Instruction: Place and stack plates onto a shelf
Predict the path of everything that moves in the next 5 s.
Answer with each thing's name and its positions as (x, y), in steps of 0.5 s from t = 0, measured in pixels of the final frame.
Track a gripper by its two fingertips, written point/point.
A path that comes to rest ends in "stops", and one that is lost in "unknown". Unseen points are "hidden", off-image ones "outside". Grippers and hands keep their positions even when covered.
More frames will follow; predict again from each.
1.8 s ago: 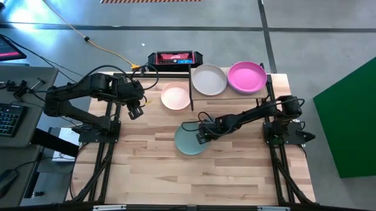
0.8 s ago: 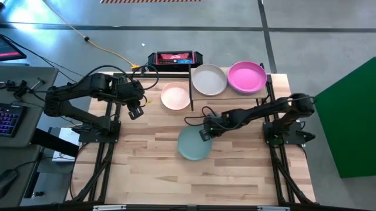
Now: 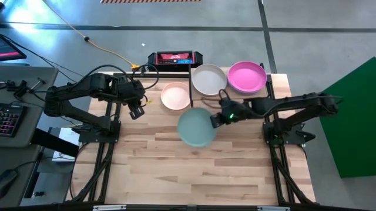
teal plate: (197, 127) (203, 106) (209, 84) (212, 72) (210, 75) (209, 77) stops
robot's left gripper: (139, 97)/(141, 101) (139, 96)/(142, 101) (142, 96)/(145, 100) (142, 94)/(144, 99) (140, 92)/(144, 95) (140, 90)/(143, 94) (139, 90)/(143, 93) (139, 90)/(143, 93) (141, 90)/(144, 93) (152, 89)/(154, 94) (160, 88)/(161, 92)
robot's right gripper: (212, 120)/(212, 120) (218, 100)/(218, 100) (227, 75)/(227, 75) (227, 67)/(227, 67) (223, 67)/(223, 67) (222, 70)/(222, 70) (223, 69)/(223, 69) (223, 69)/(223, 69) (222, 67)/(224, 66) (224, 56)/(226, 54) (228, 57)/(230, 55)

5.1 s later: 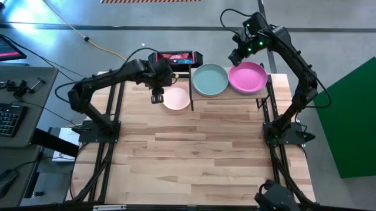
pale pink plate: (176, 96) (176, 96) (176, 96) (176, 96) (176, 96) (174, 99) (171, 101) (167, 95) (160, 82) (157, 73) (165, 70)
robot's left gripper: (162, 87)/(162, 91) (160, 84)/(162, 87) (159, 86)/(162, 89) (161, 89)/(164, 91) (161, 90)/(164, 93) (162, 91)/(163, 92) (161, 93)/(161, 93) (155, 86)/(155, 86) (146, 73)/(146, 73) (140, 66)/(140, 66) (149, 63)/(149, 63)

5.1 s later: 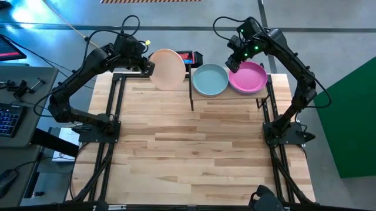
pale pink plate: (166, 70) (180, 70) (187, 70) (188, 71) (188, 73) (188, 73) (189, 73) (189, 75) (199, 69) (209, 61) (217, 58)
robot's left gripper: (150, 62)/(150, 62) (166, 61)/(166, 61) (171, 62)/(171, 62) (172, 61)/(172, 61) (174, 62)/(174, 62) (173, 62)/(173, 62) (175, 61)/(175, 61) (176, 62)/(177, 64) (171, 56)/(174, 60) stops
robot's right gripper: (226, 64)/(228, 61) (212, 59)/(215, 54) (207, 58)/(210, 53) (202, 62)/(204, 57) (200, 64)/(203, 60) (200, 66)/(202, 64) (203, 67)/(203, 67) (204, 68)/(204, 68) (212, 65)/(212, 65) (226, 53)/(226, 53) (230, 52)/(230, 52)

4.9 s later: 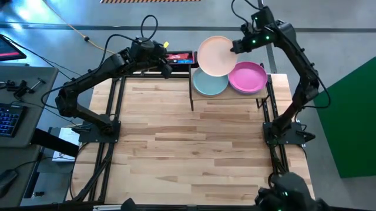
pale pink plate: (217, 56) (215, 67) (211, 75) stops
robot's right gripper: (231, 50)/(231, 50) (226, 59)/(226, 59) (221, 67)/(221, 67) (220, 68)/(220, 68) (219, 67)/(220, 66) (218, 69)/(221, 66) (220, 65)/(224, 62) (221, 63)/(223, 61) (222, 64)/(224, 63) (223, 64)/(224, 62) (223, 58)/(225, 56)

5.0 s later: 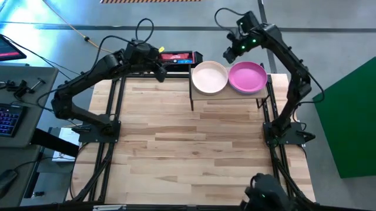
robot's left gripper: (164, 62)/(167, 64) (149, 76)/(152, 79) (138, 90)/(139, 94) (141, 98)/(142, 101) (144, 99)/(146, 102) (144, 99)/(146, 102) (144, 99)/(146, 102) (144, 99)/(146, 102) (144, 99)/(146, 102) (144, 99)/(146, 102) (146, 103)/(147, 106)
robot's right gripper: (223, 58)/(225, 56) (217, 52)/(219, 50) (211, 65)/(212, 64) (212, 68)/(213, 66) (209, 77)/(210, 75) (210, 91)/(210, 89) (231, 100)/(231, 99) (236, 106)/(236, 104) (235, 112)/(235, 110) (234, 114)/(234, 112) (234, 120)/(234, 118)

